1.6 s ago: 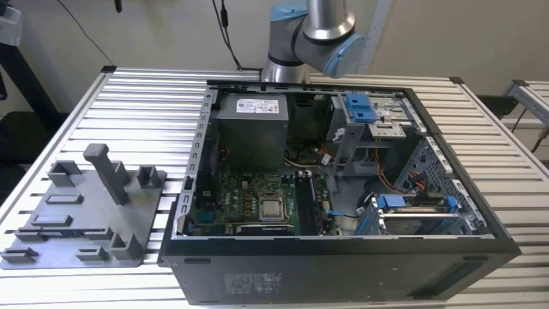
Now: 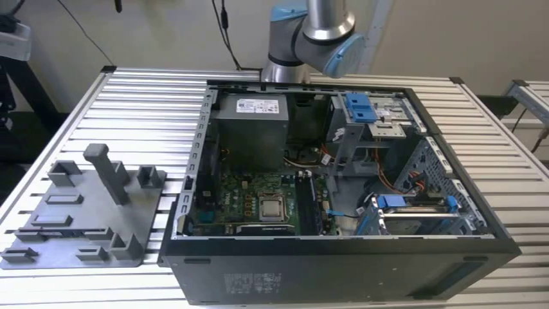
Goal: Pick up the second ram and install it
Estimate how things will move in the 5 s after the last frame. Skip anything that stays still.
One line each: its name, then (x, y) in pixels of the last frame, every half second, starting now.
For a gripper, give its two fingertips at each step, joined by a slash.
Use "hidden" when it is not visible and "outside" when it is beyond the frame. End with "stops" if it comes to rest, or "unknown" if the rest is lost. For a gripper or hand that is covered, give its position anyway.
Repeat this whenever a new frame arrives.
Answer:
gripper: (12, 152)/outside (15, 154)/outside (16, 156)/outside (20, 159)/(1, 182) (24, 164)/(6, 186) (26, 164)/(8, 186) (26, 166)/(9, 188) (28, 169)/(11, 192) (29, 173)/(12, 195) (31, 177)/(14, 199) (32, 180)/(15, 202)

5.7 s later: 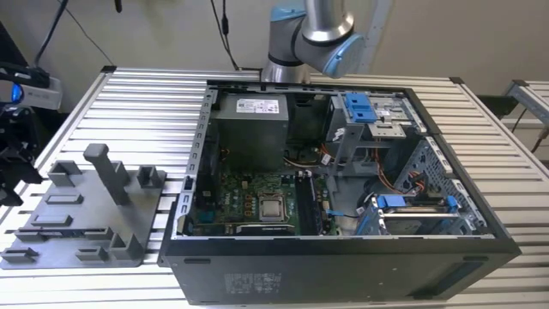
gripper: (35, 185)/(18, 207) (37, 189)/(20, 211) (39, 193)/(22, 214) (40, 196)/(23, 218) (42, 198)/(25, 219) (43, 200)/(27, 221) (44, 202)/(28, 223) (47, 205)/(31, 226) (50, 208)/(34, 229) (53, 209)/(39, 230) (57, 209)/(43, 230)

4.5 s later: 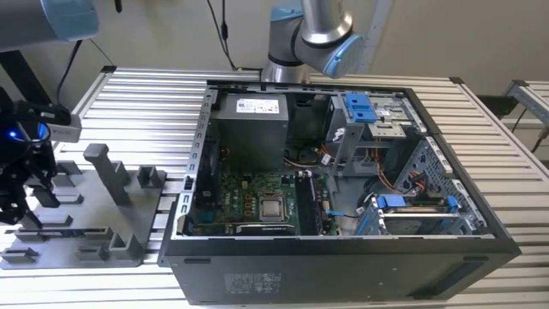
gripper: (53, 209)/(39, 230) (57, 209)/(43, 230) (58, 208)/(45, 229) (58, 210)/(45, 231) (61, 212)/(48, 233) (63, 214)/(51, 235) (64, 215)/(54, 236) (65, 215)/(54, 236) (65, 219)/(55, 239) (67, 222)/(57, 243) (66, 225)/(56, 246)

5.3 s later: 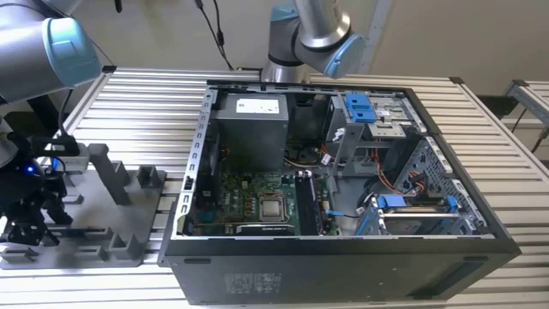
gripper: (66, 225)/(56, 246) (66, 226)/(56, 246) (66, 226)/(56, 246) (65, 230)/(59, 242) (65, 231)/(59, 242) (63, 234)/(61, 238) stops

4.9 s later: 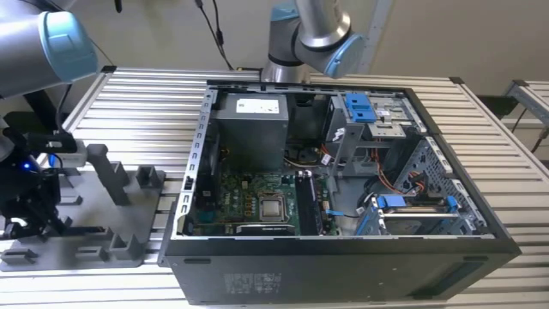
RAM stick: (61, 232) (59, 230) (58, 228) (57, 226) (56, 225) (55, 223) (54, 222) (52, 220) (50, 218) (49, 215) (49, 213)
gripper: (60, 233)/(59, 235) (58, 231)/(57, 233) (56, 229)/(55, 231) (55, 228)/(54, 230) (53, 227)/(52, 229) (52, 225)/(51, 227) (51, 224)/(50, 226) (49, 222)/(48, 224) (46, 220)/(45, 222) (44, 218)/(43, 220) (43, 216)/(42, 218)

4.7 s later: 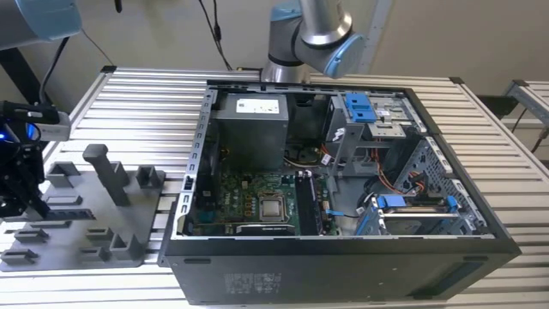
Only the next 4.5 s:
RAM stick: (49, 215) (49, 211) (50, 208) (51, 204) (49, 201) (47, 198) (46, 196) (45, 195) stops
gripper: (44, 217)/(42, 219) (42, 215)/(41, 217) (43, 211)/(41, 213) (44, 207)/(43, 209) (43, 202)/(41, 205) (40, 200)/(38, 202) (38, 198)/(36, 200) (36, 197)/(35, 199) stops

